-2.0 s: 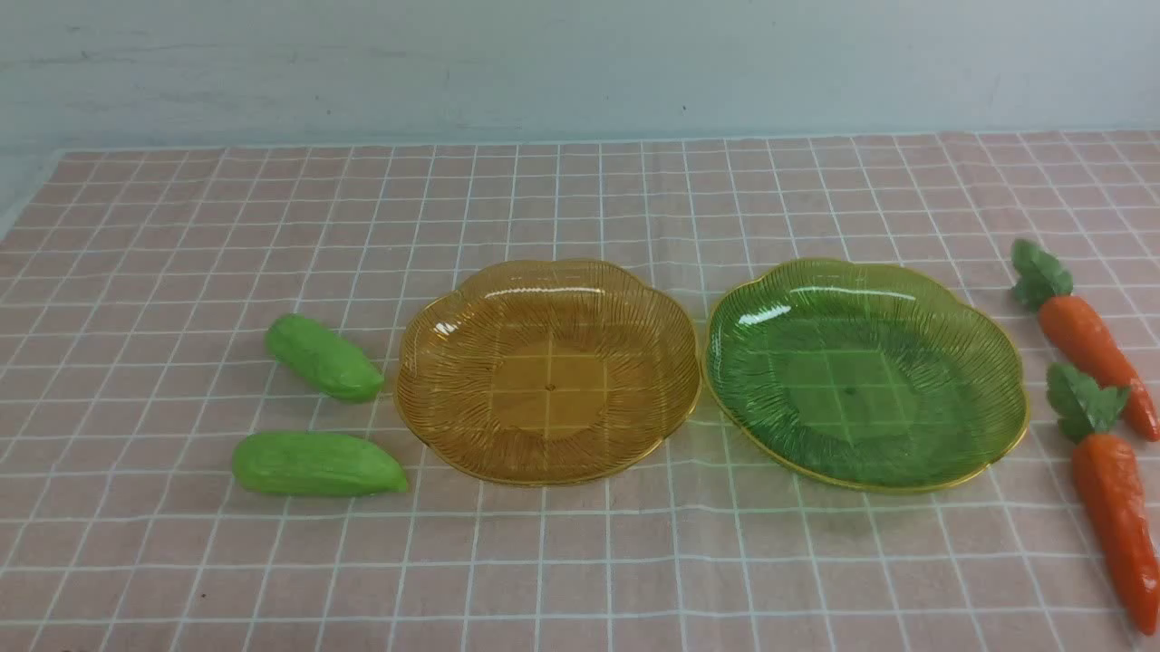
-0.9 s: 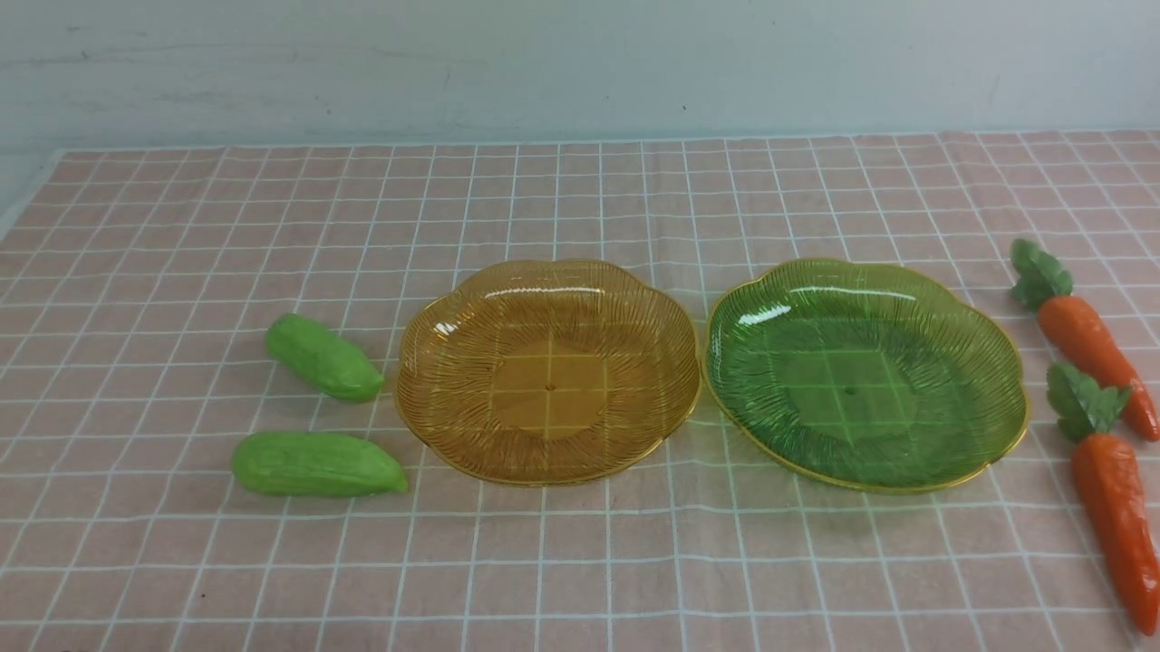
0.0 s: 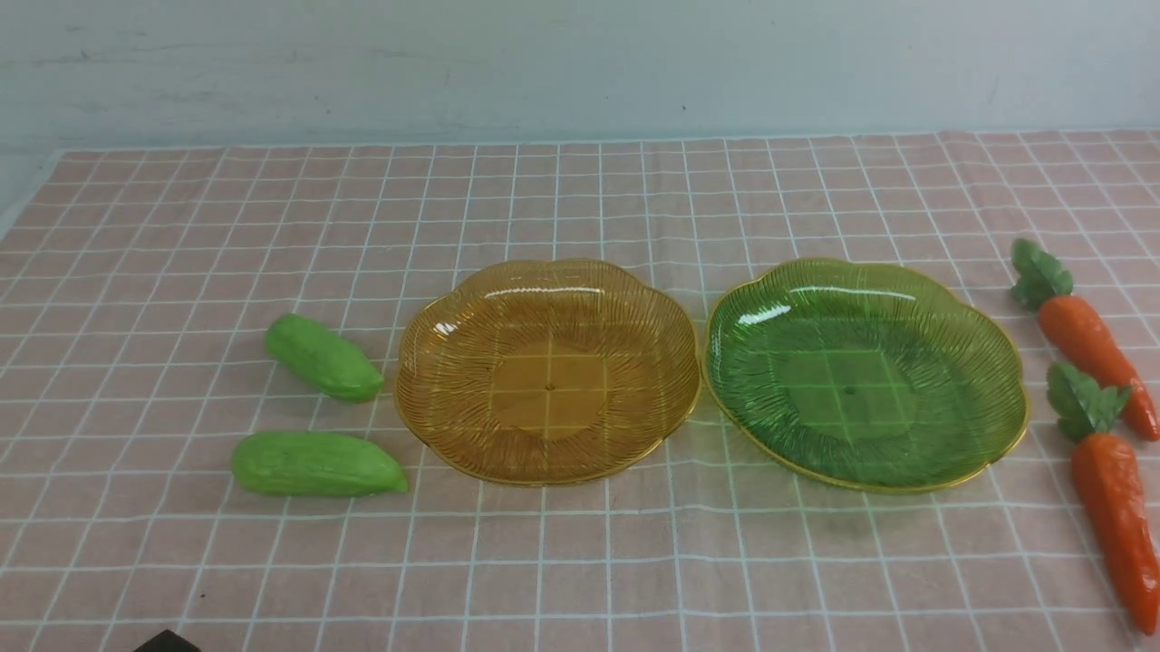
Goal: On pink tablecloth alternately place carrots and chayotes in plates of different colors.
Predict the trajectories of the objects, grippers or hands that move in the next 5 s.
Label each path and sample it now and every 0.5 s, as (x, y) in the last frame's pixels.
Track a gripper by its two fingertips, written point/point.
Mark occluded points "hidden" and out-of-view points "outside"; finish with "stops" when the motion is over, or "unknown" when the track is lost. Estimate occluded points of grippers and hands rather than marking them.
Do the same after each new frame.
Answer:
orange carrot with green leaves: (1109, 493) (1109, 493) (1109, 493) (1121, 467) (1151, 404) (924, 374) (836, 384) stops
orange carrot with green leaves: (1082, 337) (1082, 337) (1082, 337) (1082, 337) (1082, 337) (1082, 337) (1082, 337) (1082, 337) (1100, 266) (886, 369) (897, 375)
left gripper: outside outside (308, 638)/(301, 609) (309, 637)/(302, 607) (313, 634)/(306, 604) (314, 634)/(306, 603) (314, 638)/(306, 609) (315, 641)/(308, 612) (321, 650)/(314, 627) (306, 621)/(301, 589) (259, 462)/(268, 407)
right gripper: outside outside (1069, 465)/(1109, 516) (1059, 446)/(1101, 494) (1074, 388)/(1135, 434) (897, 355)/(945, 390) (957, 290)/(1051, 290) (1055, 344)/(1093, 377) (1064, 257)/(1102, 310) (899, 369)/(955, 369) (923, 335)/(1028, 342)

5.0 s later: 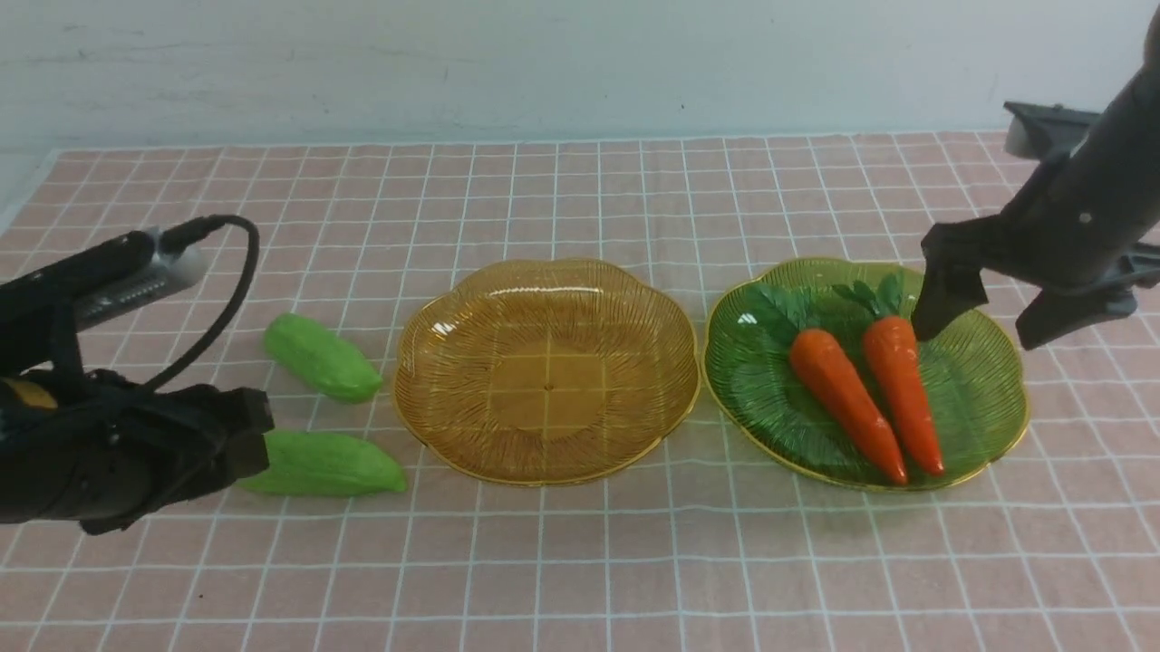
green chayote: (317, 464) (318, 467) (319, 471) (342, 432) (468, 364) (463, 402) stops
green chayote: (323, 357) (323, 357) (323, 357) (323, 357) (323, 357) (322, 358) (321, 361) (403, 372) (505, 384) (546, 389) (546, 389)
left gripper: (259, 462)/(268, 407) (277, 477)/(303, 426) (294, 492)/(338, 445) (321, 456)/(381, 416) (410, 371)/(480, 335) (280, 364)/(354, 309) (300, 381)/(349, 335) (375, 374)/(428, 342) (463, 362)/(527, 343) (505, 343)/(562, 331) (522, 307)/(549, 299)
right gripper: (923, 335)/(1028, 342) (925, 332)/(1026, 338) (928, 328)/(1025, 334) (930, 326)/(1024, 331) (930, 326)/(1024, 331) (930, 326)/(1024, 331) (930, 326)/(1024, 331) (992, 289)/(1054, 320) (1071, 243)/(1092, 306) outside outside

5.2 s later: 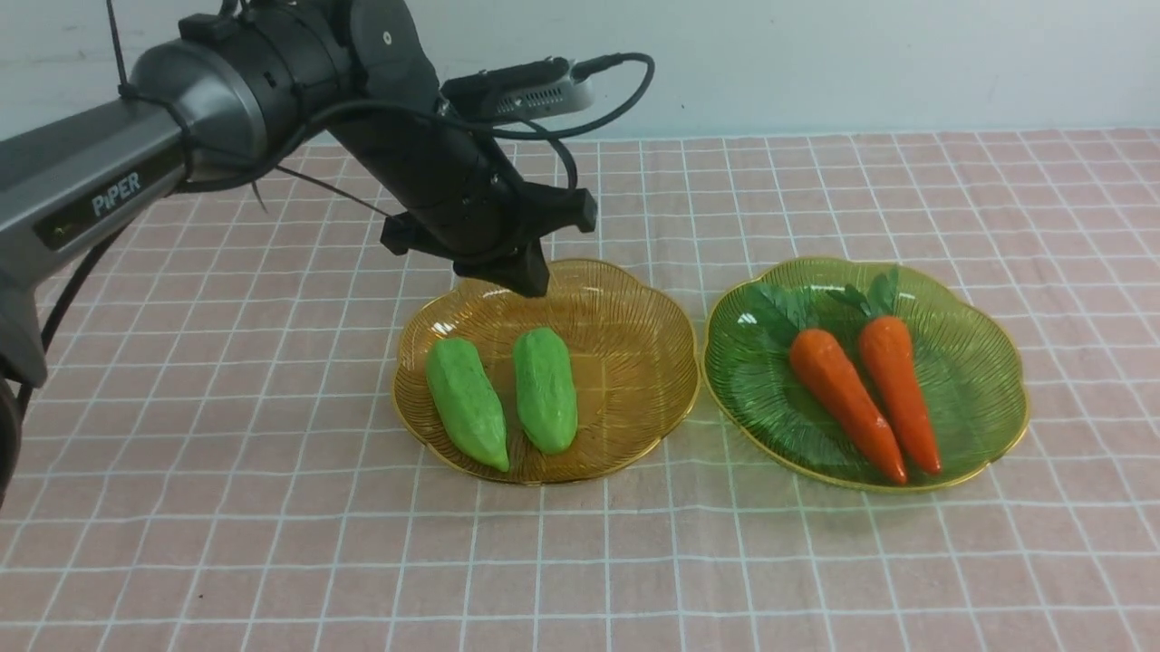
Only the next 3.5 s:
left gripper: (529, 293)/(544, 286) (439, 261)/(453, 244) (348, 229)/(362, 203) (219, 369)/(236, 324) outside outside outside outside

